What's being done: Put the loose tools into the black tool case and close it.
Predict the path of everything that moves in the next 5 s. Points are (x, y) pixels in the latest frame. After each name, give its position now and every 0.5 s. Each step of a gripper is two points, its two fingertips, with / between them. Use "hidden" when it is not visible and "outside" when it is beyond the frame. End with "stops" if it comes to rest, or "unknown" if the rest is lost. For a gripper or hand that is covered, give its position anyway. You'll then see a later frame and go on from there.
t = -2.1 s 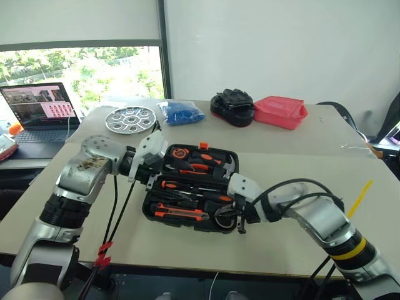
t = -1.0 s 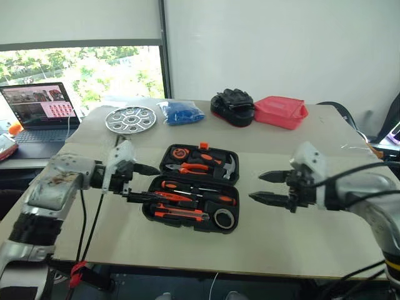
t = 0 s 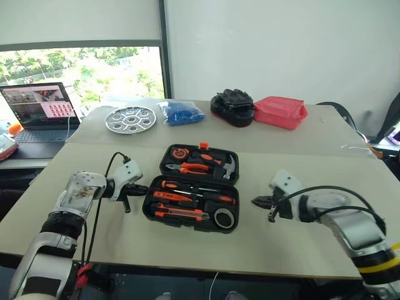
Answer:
black tool case: (192, 189) (199, 196) (199, 205) (198, 209) (197, 212) (197, 212) (197, 212) (196, 212) (196, 207) (198, 196) (202, 195)
left gripper: (149, 188)/(148, 191) (152, 204)/(152, 207) (154, 204)/(153, 208) (157, 192)/(156, 196) (164, 182)/(162, 186) (164, 182)/(162, 186) (163, 182)/(161, 186) (163, 182)/(161, 186) (163, 178)/(162, 182) (166, 169)/(165, 173) (163, 169)/(162, 174)
right gripper: (252, 200)/(251, 202) (248, 204)/(249, 207) (252, 203)/(248, 209) (256, 194)/(247, 202) (257, 186)/(243, 195) (242, 185)/(241, 189) (238, 188)/(237, 192) (237, 189)/(236, 193) (238, 188)/(237, 191) (243, 180)/(243, 183) (250, 183)/(249, 186)

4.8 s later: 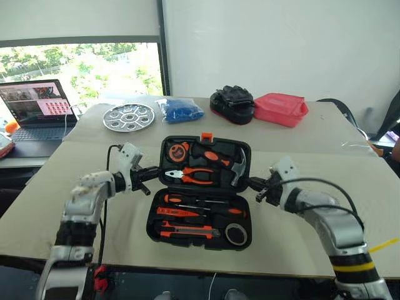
black tool case: (201, 193) (203, 199) (202, 210) (201, 214) (201, 218) (200, 222) (197, 223) stops
left gripper: (164, 169)/(163, 173) (161, 170)/(161, 175) (154, 179)/(159, 185) (160, 177)/(163, 181) (167, 175)/(167, 178) (176, 177)/(175, 179) (178, 190)/(176, 192) (172, 200)/(170, 202) (192, 194)/(190, 197) (204, 207)/(202, 209) (209, 212)/(206, 214)
right gripper: (246, 179)/(246, 182) (255, 187)/(253, 193) (253, 195)/(251, 199) (249, 217)/(247, 221) (245, 240)/(243, 244) (239, 257)/(237, 261) (236, 250)/(235, 253) (246, 237)/(245, 239) (246, 245)/(245, 248) (223, 254)/(223, 256) (219, 250)/(219, 252)

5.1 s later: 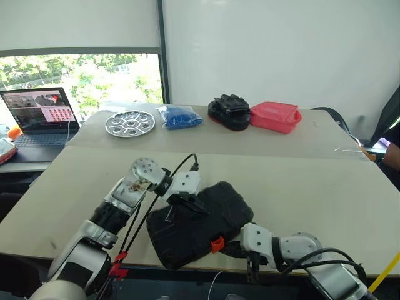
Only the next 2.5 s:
left gripper: (209, 212)/(207, 214) (211, 211)/(208, 213) (212, 210)/(209, 212) (208, 208)/(206, 212) (201, 205)/(201, 212) (182, 198)/(183, 210)
right gripper: (219, 249)/(219, 251) (217, 250)/(216, 253) (214, 252)/(214, 255) (221, 247)/(220, 252) (233, 237)/(231, 246) (252, 224)/(249, 242)

